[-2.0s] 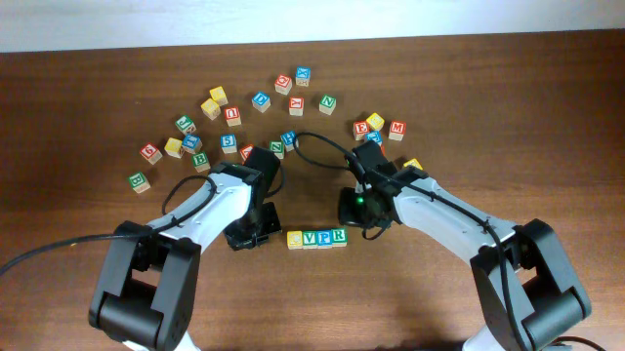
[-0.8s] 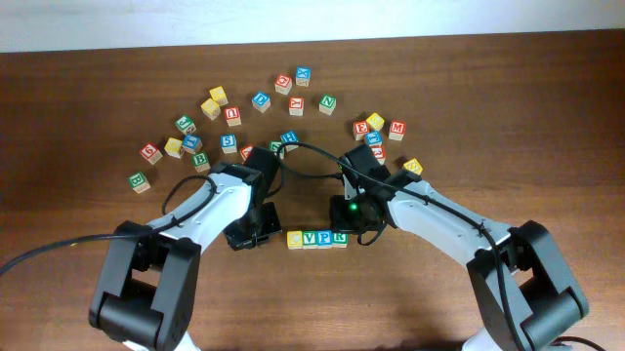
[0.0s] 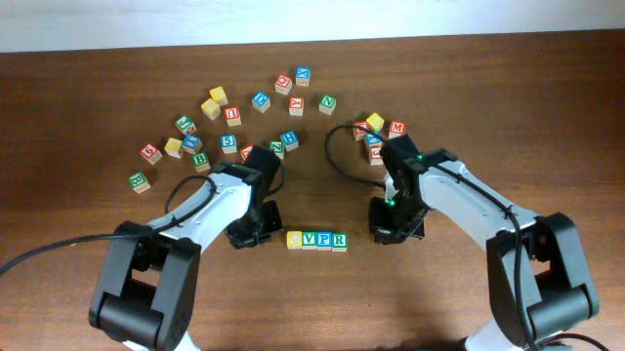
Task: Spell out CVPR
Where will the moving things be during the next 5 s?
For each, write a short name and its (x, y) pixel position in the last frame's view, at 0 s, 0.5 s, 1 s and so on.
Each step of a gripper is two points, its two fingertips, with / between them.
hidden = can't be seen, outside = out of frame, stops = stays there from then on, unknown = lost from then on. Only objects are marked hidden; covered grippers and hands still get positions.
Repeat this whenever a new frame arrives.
robot's left gripper: (263, 241)/(263, 241) (281, 244)/(281, 244) (281, 244)/(281, 244) (283, 245)/(283, 245) (275, 241)/(275, 241) (292, 213)/(292, 213) (293, 225)/(293, 225) (294, 226)/(294, 226) (287, 219)/(287, 219) (307, 221)/(307, 221) (310, 224)/(310, 224)
robot's right gripper: (376, 241)/(377, 241) (347, 242)/(348, 242) (346, 241)/(347, 241) (348, 240)/(348, 240) (355, 239)/(355, 239) (359, 239)/(362, 240) stops

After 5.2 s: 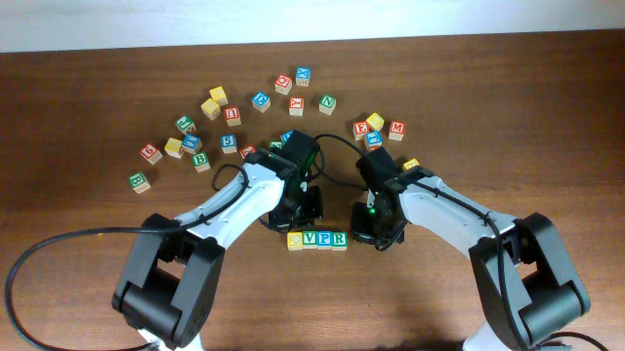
robot's left gripper: (310, 223)/(310, 223) (308, 222)/(308, 222) (309, 223)/(309, 223) (309, 224)/(309, 224) (258, 210)/(258, 210) (271, 248)/(271, 248) (285, 249)/(285, 249) (282, 247)/(282, 247) (265, 238)/(265, 238) (222, 210)/(273, 202) (221, 210)/(273, 202)
robot's right gripper: (360, 239)/(362, 240) (358, 234)/(360, 235) (366, 228)/(369, 229) (367, 230)/(369, 231) (368, 237)/(370, 238) (357, 239)/(359, 239) (350, 240)/(353, 241) (352, 239)/(354, 240) (377, 239)/(377, 240) (412, 259)/(459, 261) (422, 269)/(469, 269)

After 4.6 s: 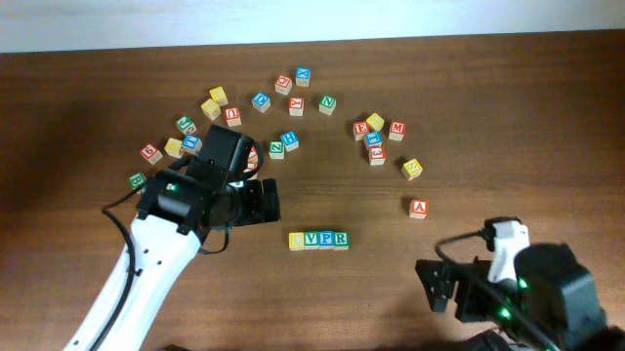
robot's left gripper: (221, 210)/(273, 202) (221, 210)/(273, 202) (221, 210)/(273, 202) (221, 210)/(273, 202) (222, 210)/(273, 202) (222, 210)/(273, 202) (222, 210)/(273, 202) (222, 210)/(273, 202) (222, 210)/(273, 202) (222, 210)/(273, 202) (198, 211)/(251, 198)
robot's right gripper: (419, 265)/(466, 265) (422, 269)/(469, 269) (445, 258)/(493, 268) (479, 248)/(534, 259) (458, 219)/(515, 217) (451, 205)/(507, 203) (441, 212)/(493, 208) stops

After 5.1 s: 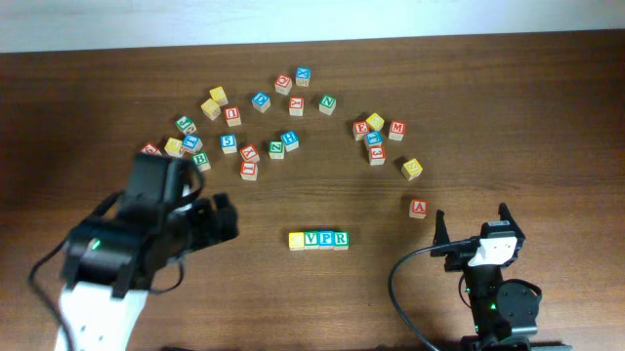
robot's left gripper: (179, 230)/(232, 213) (173, 215)/(229, 225) (175, 200)/(231, 213) (155, 215)/(207, 214) (155, 224)/(208, 221) stops

